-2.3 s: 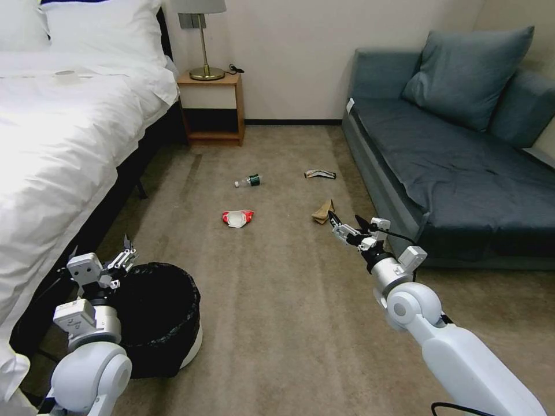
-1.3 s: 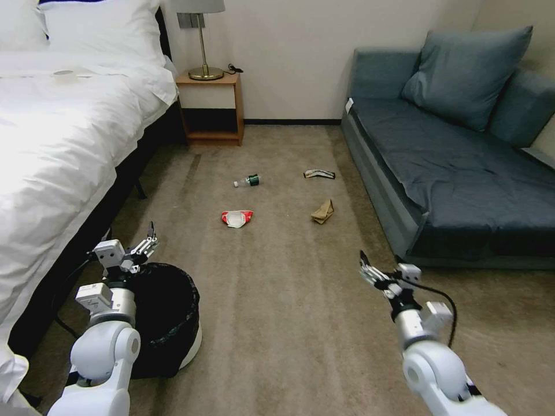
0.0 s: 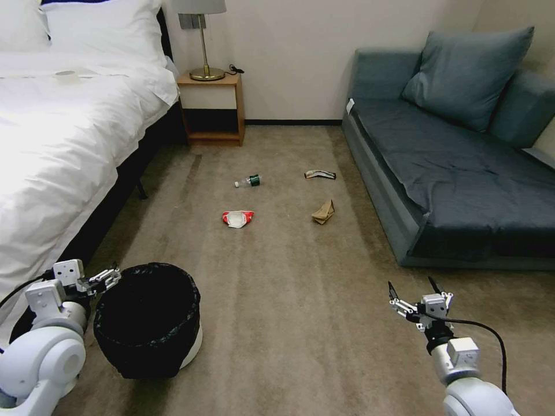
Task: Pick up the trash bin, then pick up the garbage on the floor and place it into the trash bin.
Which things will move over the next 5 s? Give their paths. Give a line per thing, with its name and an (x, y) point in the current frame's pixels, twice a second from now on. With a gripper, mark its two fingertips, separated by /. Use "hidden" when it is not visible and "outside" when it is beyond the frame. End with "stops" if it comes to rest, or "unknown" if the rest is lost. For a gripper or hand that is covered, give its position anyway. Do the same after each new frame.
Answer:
trash bin with black liner: (148, 320) (148, 320) (148, 320) (148, 320) (153, 319) (158, 313) (152, 290) (144, 273) (138, 262) (134, 255) (134, 255)
robot's left gripper: (69, 275)/(116, 265) (51, 292)/(101, 282) (62, 304)/(109, 293) (81, 304)/(123, 294) (92, 306)/(131, 296) (115, 302)/(133, 297) (109, 274)/(111, 273) (103, 249)/(105, 249) (90, 232)/(92, 232) (91, 225)/(94, 225) (91, 224)/(93, 224)
robot's right gripper: (430, 279)/(390, 284) (430, 279)/(390, 284) (426, 278)/(387, 283) (423, 279)/(384, 284) (424, 277)/(385, 281) (427, 276)/(388, 279) (428, 280)/(389, 282) (435, 280)/(396, 281) (427, 275)/(389, 280) (412, 270)/(376, 278) (398, 272)/(363, 280)

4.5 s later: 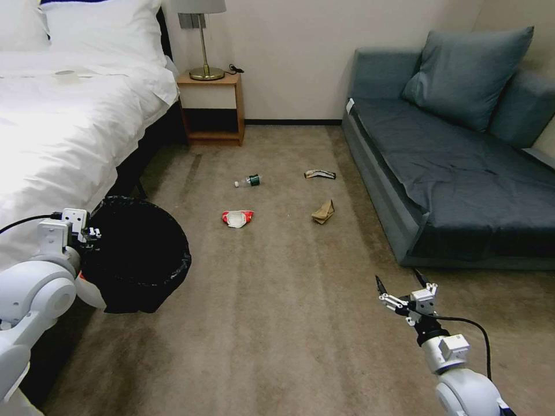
trash bin with black liner: (134, 255) (134, 255) (135, 254) (135, 252) (133, 248) (132, 246) (129, 241) (129, 241) (134, 249) (136, 250) (136, 245)
brown paper bag: (323, 212) (324, 214) (325, 222) (328, 236) (334, 259) (341, 286) (345, 303) (348, 310) stops
red and white wrapper: (238, 218) (237, 221) (236, 229) (234, 243) (231, 266) (228, 296) (226, 313) (225, 322) stops
robot's left gripper: (91, 225)/(94, 225) (91, 223)/(93, 224) (93, 221)/(95, 221) (94, 222)/(96, 222) (91, 216)/(93, 216) (89, 215)/(91, 215) (88, 211)/(90, 211) (85, 208)/(87, 208) (93, 220)/(95, 221) (95, 220)/(97, 220) (94, 214)/(97, 214)
robot's right gripper: (412, 270)/(375, 278) (398, 272)/(363, 280) (397, 268)/(363, 276) (395, 270)/(361, 278) (394, 271)/(360, 279) (391, 271)/(358, 279) (390, 274)/(357, 282) (382, 283)/(350, 293) (356, 309)/(327, 319) (357, 302)/(330, 312) (360, 298)/(334, 305)

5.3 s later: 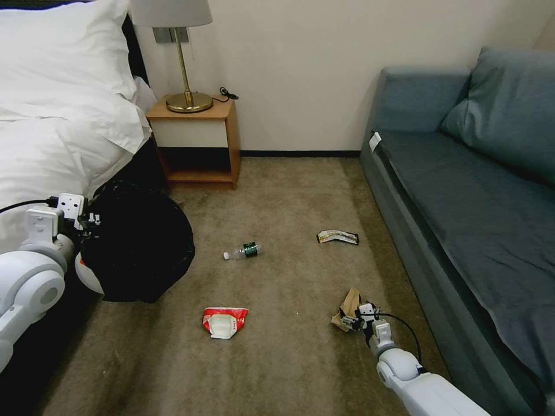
trash bin with black liner: (136, 242) (139, 241) (142, 239) (144, 237) (147, 239) (152, 240) (161, 234) (169, 232) stops
brown paper bag: (348, 310) (348, 309) (345, 306) (342, 301) (326, 264) (277, 205) (223, 193) (181, 191) (173, 200) (173, 207) (176, 205)
robot's left gripper: (94, 209)/(97, 210) (101, 213)/(103, 214) (97, 201)/(99, 201) (103, 205)/(105, 205) (106, 207)/(108, 207) (110, 208)/(113, 209) (119, 204)/(121, 204) (131, 205)/(133, 205) (124, 204)/(126, 204) stops
robot's right gripper: (367, 303)/(340, 309) (350, 308)/(325, 314) (345, 310)/(332, 312) (340, 305)/(340, 305) (321, 266)/(321, 266) (267, 203)/(267, 204) (217, 202)/(217, 202) (173, 205)/(173, 205) (168, 211)/(156, 216) (180, 210)/(149, 224) (178, 210)/(145, 227)

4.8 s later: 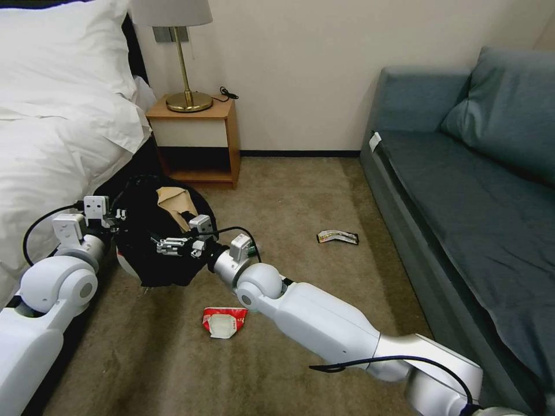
trash bin with black liner: (166, 231) (168, 231) (174, 230) (172, 231) (153, 230) (146, 228) (157, 229) (157, 231) (161, 233) (167, 236) (170, 237)
brown paper bag: (178, 210) (173, 198) (182, 212) (167, 238) (145, 242) (138, 240) (148, 240) (148, 241) (153, 243) (160, 246) (164, 248)
robot's left gripper: (123, 204)/(125, 204) (128, 204)/(130, 204) (131, 205)/(133, 205) (131, 208)/(133, 208) (113, 203)/(115, 203) (97, 201)/(100, 201) (119, 204)/(121, 204) (108, 204)/(110, 204) (113, 207)/(115, 207) (121, 212)/(123, 212) (125, 212)/(127, 212)
robot's right gripper: (180, 214)/(147, 230) (175, 201)/(141, 219) (186, 208)/(155, 228) (191, 192)/(158, 210) (272, 218)/(241, 220) (276, 267)/(245, 268) (284, 270)/(254, 272) (273, 286)/(244, 289) (253, 311)/(224, 318) (225, 315)/(196, 325) (235, 318)/(208, 330)

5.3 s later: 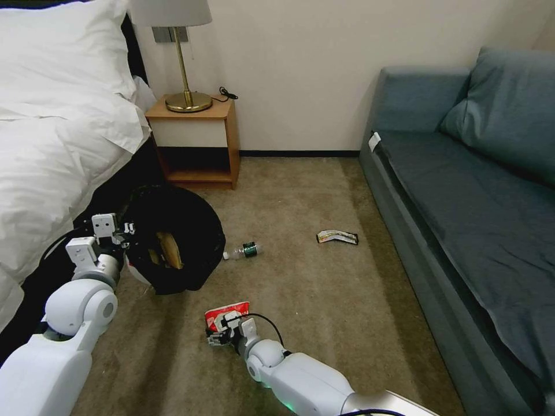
robot's right gripper: (233, 318)/(207, 331) (238, 323)/(213, 338) (233, 327)/(219, 336) (228, 333)/(226, 334) (224, 336)/(224, 336) (220, 328)/(220, 328) (219, 320)/(213, 326) (225, 314)/(208, 333) (226, 304)/(208, 328) (242, 297)/(225, 319) (245, 302)/(227, 322)

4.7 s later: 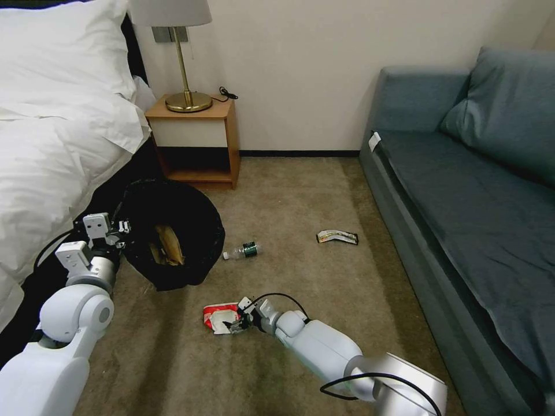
trash bin with black liner: (172, 235) (176, 236) (179, 237) (178, 240) (177, 242) (173, 232) (176, 229) (180, 228) (182, 229) (183, 226) (184, 225)
brown paper bag: (167, 245) (172, 246) (174, 248) (173, 250) (171, 251) (167, 242) (169, 239) (173, 237) (173, 237) (174, 235) (176, 234)
red and white wrapper: (225, 317) (225, 317) (225, 315) (225, 315) (225, 315) (225, 293) (249, 264) (280, 234) (293, 180) (241, 161) (189, 193)
robot's left gripper: (124, 213)/(126, 213) (129, 215)/(131, 215) (131, 217)/(133, 217) (132, 221)/(134, 221) (129, 222)/(131, 222) (125, 211)/(127, 211) (131, 208)/(133, 208) (136, 206)/(138, 206) (138, 208)/(140, 207) (140, 205)/(141, 205) (143, 204)/(145, 203)
robot's right gripper: (242, 301)/(224, 322) (245, 304)/(227, 324) (241, 314)/(228, 328) (235, 315)/(231, 319) (232, 320)/(232, 320) (230, 299)/(230, 299) (248, 263)/(248, 263) (285, 241)/(285, 241) (304, 185)/(304, 185) (248, 172)/(248, 172) (195, 209)/(195, 209)

